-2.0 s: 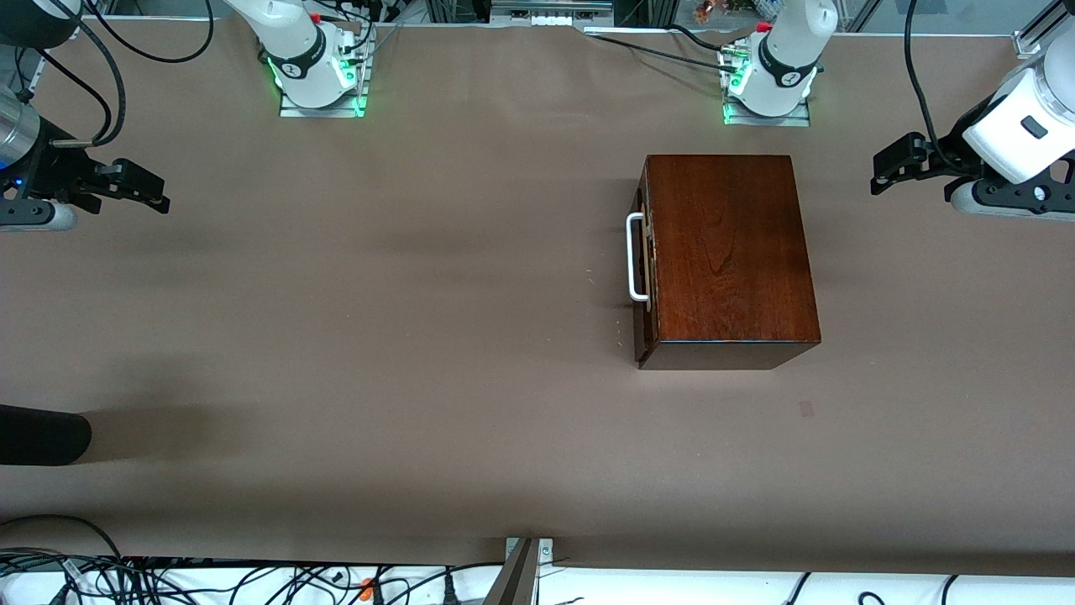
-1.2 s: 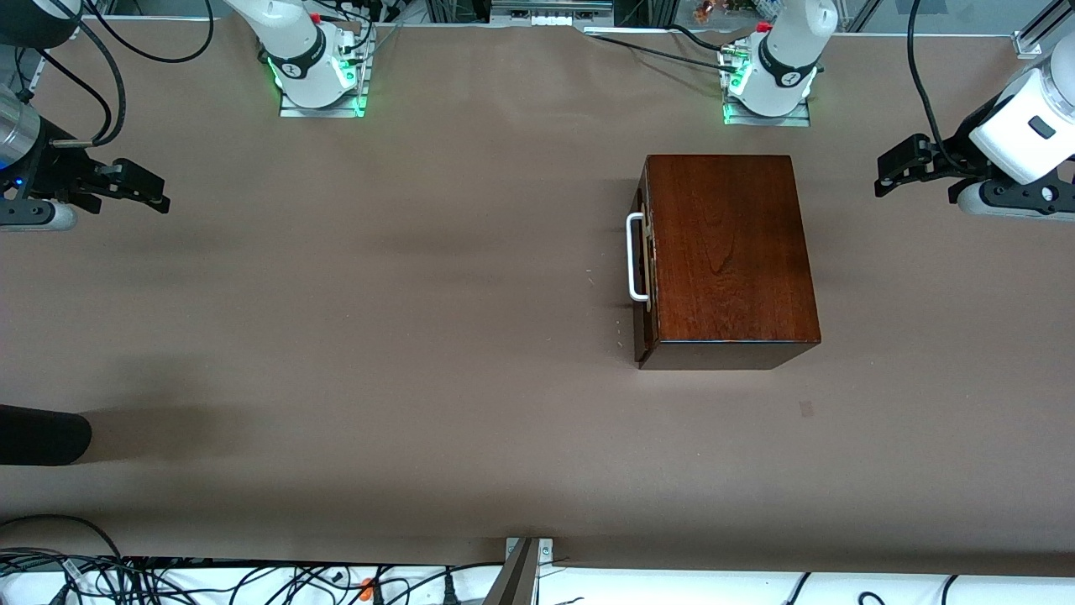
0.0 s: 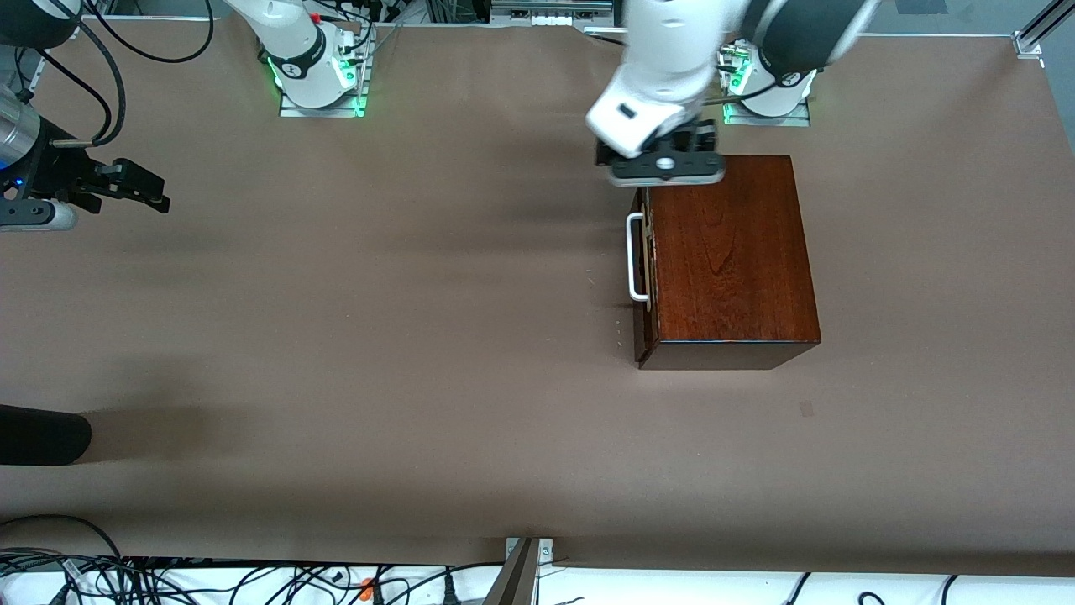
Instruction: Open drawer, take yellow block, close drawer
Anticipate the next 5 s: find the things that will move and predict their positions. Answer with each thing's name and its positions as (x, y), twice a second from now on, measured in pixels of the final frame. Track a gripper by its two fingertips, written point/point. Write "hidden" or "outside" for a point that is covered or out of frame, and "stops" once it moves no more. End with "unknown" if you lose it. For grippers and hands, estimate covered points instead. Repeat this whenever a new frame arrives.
wooden drawer with white handle: (709, 257) (709, 257) (709, 257) (709, 257) (709, 257) (709, 257) (703, 257) (684, 257) (665, 257) (646, 257) (628, 257)
yellow block: hidden hidden hidden hidden hidden hidden hidden hidden (635, 225) (618, 225) (599, 225)
robot's left gripper: (618, 173)/(680, 171) (576, 211)/(632, 208) (583, 243)/(634, 242) (593, 253)/(642, 252) (590, 255)/(637, 256) (589, 257)/(635, 257) (582, 260)/(628, 259) (564, 260)/(610, 259) (542, 260)/(588, 259) (524, 260)/(569, 259) (507, 260)/(553, 259)

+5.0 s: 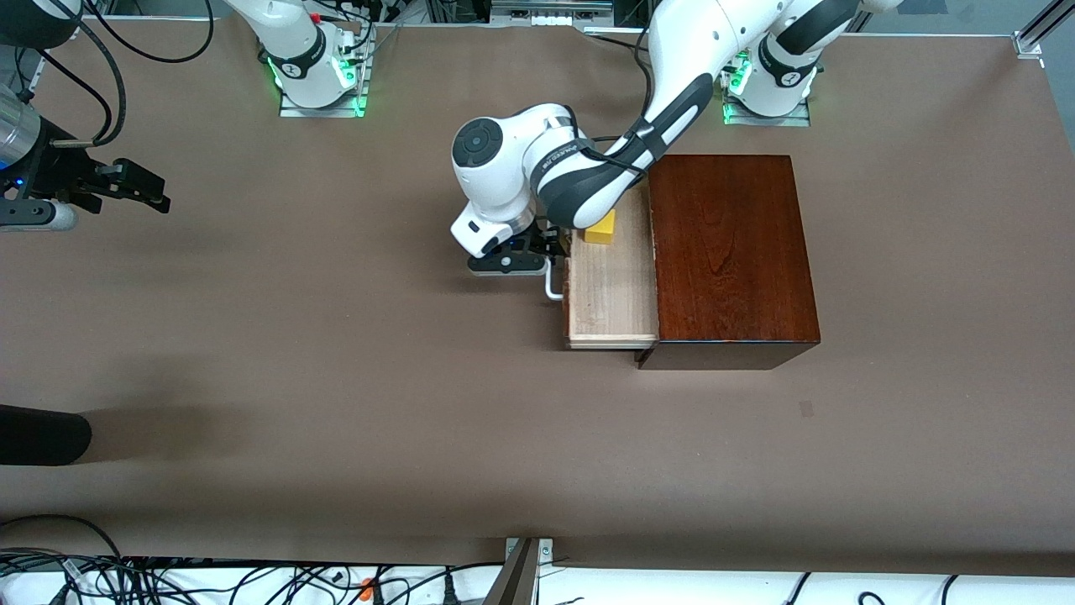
robot's left gripper: (505, 260)/(551, 259) (500, 265)/(548, 263) (547, 254)/(604, 248) (613, 270)/(672, 259) (721, 246)/(787, 243) (842, 219)/(909, 222) (876, 214)/(944, 222) stops
robot's right gripper: (101, 207)/(164, 207) (101, 207)/(164, 207) (99, 207)/(162, 208) (102, 211)/(165, 211) (105, 214)/(167, 214) (106, 214)/(168, 214) (106, 214)/(169, 214) (107, 214)/(170, 214) (195, 225)/(255, 224) (341, 241)/(393, 259) (482, 220)/(513, 260)

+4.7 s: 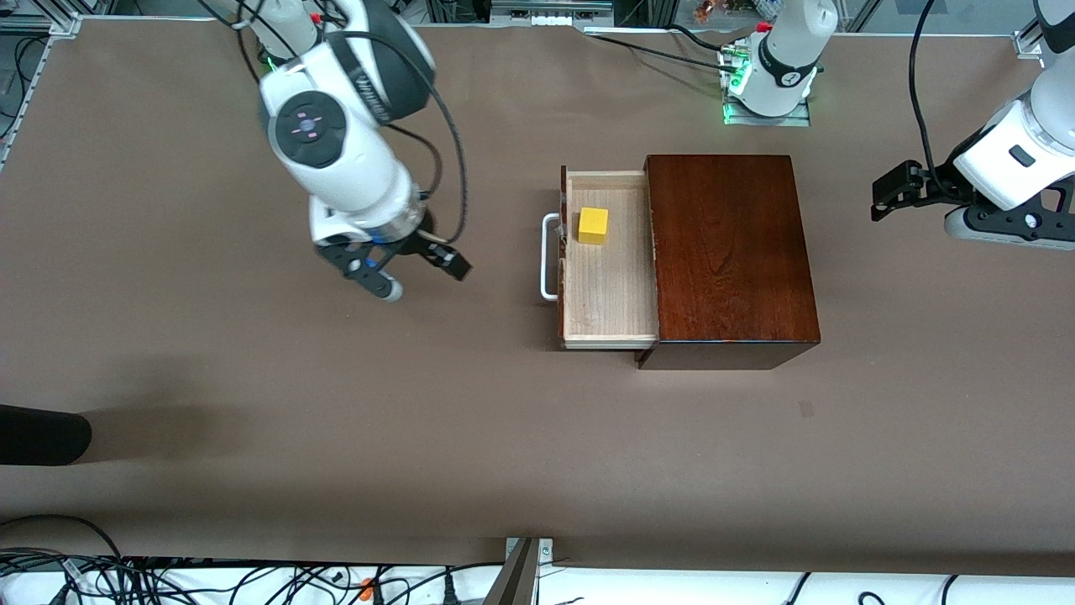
robot's right gripper: (419, 243)/(461, 274) (524, 197)/(548, 239) (507, 213)/(525, 261) (512, 211)/(518, 264) (531, 207)/(528, 261) (547, 202)/(541, 255) (578, 206)/(567, 257) (596, 202)/(591, 248) (596, 203)/(593, 247) (592, 212)/(589, 252) (596, 221)/(594, 247)

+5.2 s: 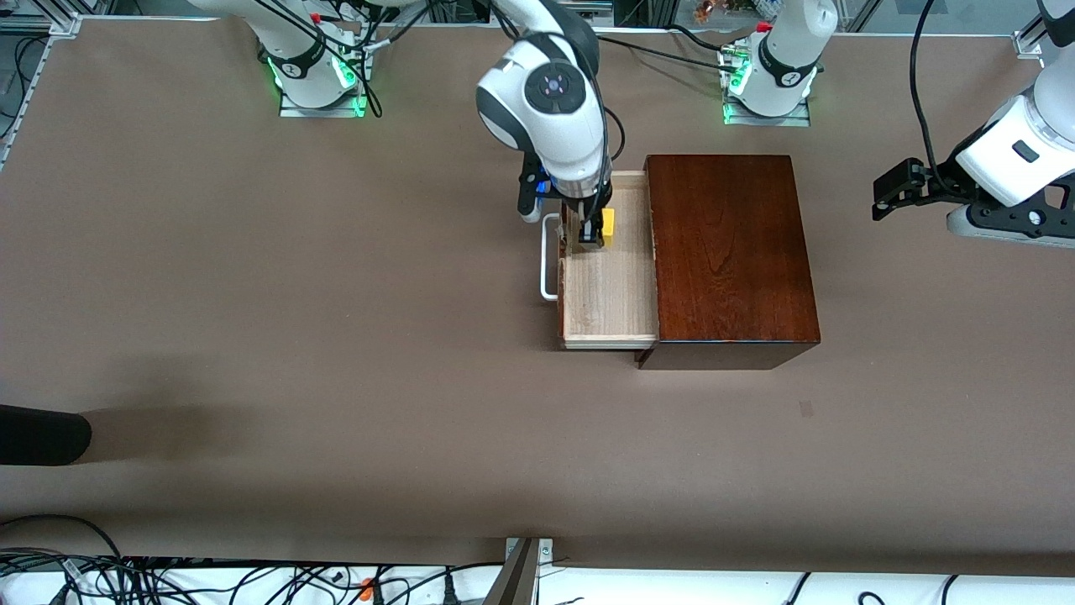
yellow block: (600, 223) (572, 212) (511, 246) (436, 277) (359, 293) (324, 300) (296, 314) (284, 321) (293, 321) stops
robot's left gripper: (876, 214)/(946, 222) (864, 211)/(934, 222) (843, 209)/(913, 223) (817, 202)/(887, 220) (775, 187)/(844, 211) (694, 169)/(753, 201) (598, 149)/(643, 189) (540, 160)/(560, 210) (537, 189)/(531, 237) (544, 208)/(533, 252) (553, 218)/(544, 262)
robot's right gripper: (600, 217)/(598, 243) (572, 204)/(571, 234) (508, 235)/(512, 266) (421, 268)/(434, 297) (350, 285)/(373, 304) (291, 303)/(318, 310) (262, 318)/(288, 320) (269, 322)/(295, 323) (253, 323)/(296, 326) (214, 311)/(262, 315) (135, 278)/(191, 281)

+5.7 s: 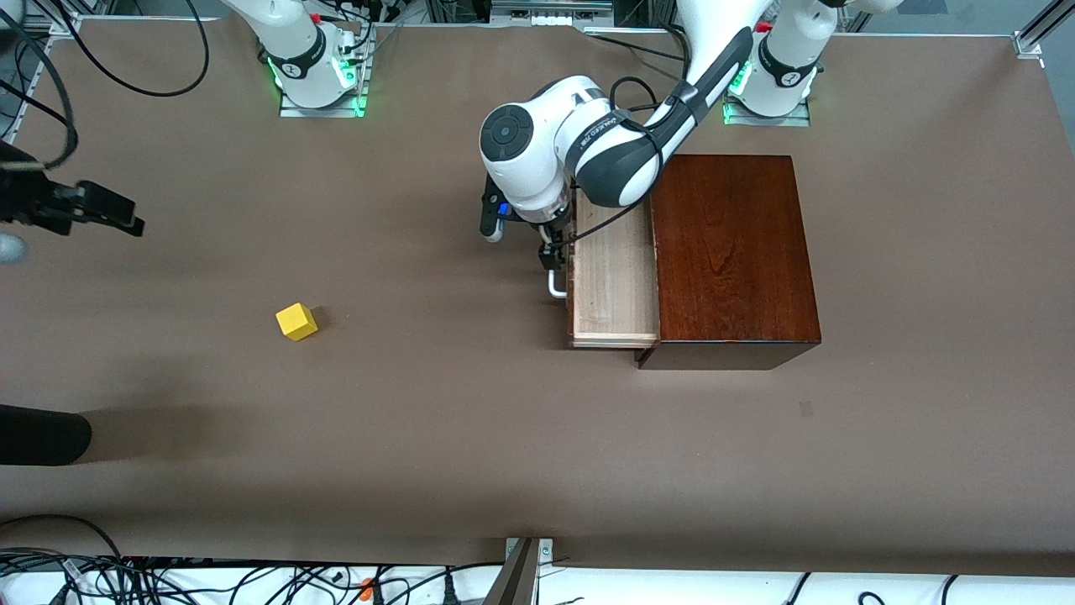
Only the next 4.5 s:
wooden drawer with white handle: (630, 257) (665, 257) (700, 257) (709, 257) stops
robot's left gripper: (566, 215)/(561, 261) (605, 220)/(605, 267) (634, 221)/(638, 269) (633, 219)/(642, 266) (571, 190)/(597, 226) (584, 190)/(635, 213) (693, 217)/(760, 227) (805, 218)/(874, 216) (857, 222)/(923, 223) (857, 213)/(922, 214)
robot's right gripper: (71, 227)/(138, 229) (40, 195)/(110, 195) (24, 187)/(96, 188) (15, 186)/(86, 189) outside/(59, 198) outside/(58, 203) outside/(55, 204) outside/(42, 203) outside/(47, 203) (12, 213)/(84, 214)

